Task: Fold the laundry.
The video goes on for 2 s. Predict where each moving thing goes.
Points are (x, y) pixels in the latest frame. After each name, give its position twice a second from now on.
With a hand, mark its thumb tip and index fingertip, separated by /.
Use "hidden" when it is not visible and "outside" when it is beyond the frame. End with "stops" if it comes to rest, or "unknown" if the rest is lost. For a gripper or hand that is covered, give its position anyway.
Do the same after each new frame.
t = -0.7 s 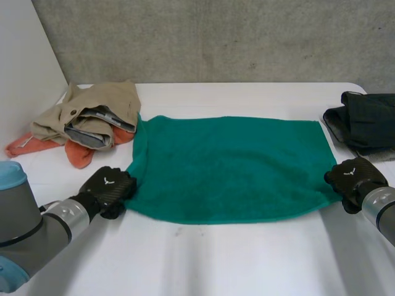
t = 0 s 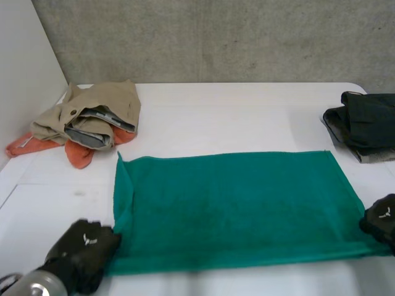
green towel: (239, 212) (237, 194) (235, 176) (235, 176) (241, 202)
left robot hand: (119, 241)/(113, 234) (127, 216)/(122, 210) (136, 192)/(131, 185) (139, 183)/(134, 176) (136, 197)/(129, 189)
right robot hand: (362, 227)/(367, 219) (350, 209)/(356, 202) (338, 191)/(344, 184) (338, 184)/(344, 178) (354, 195)/(360, 188)

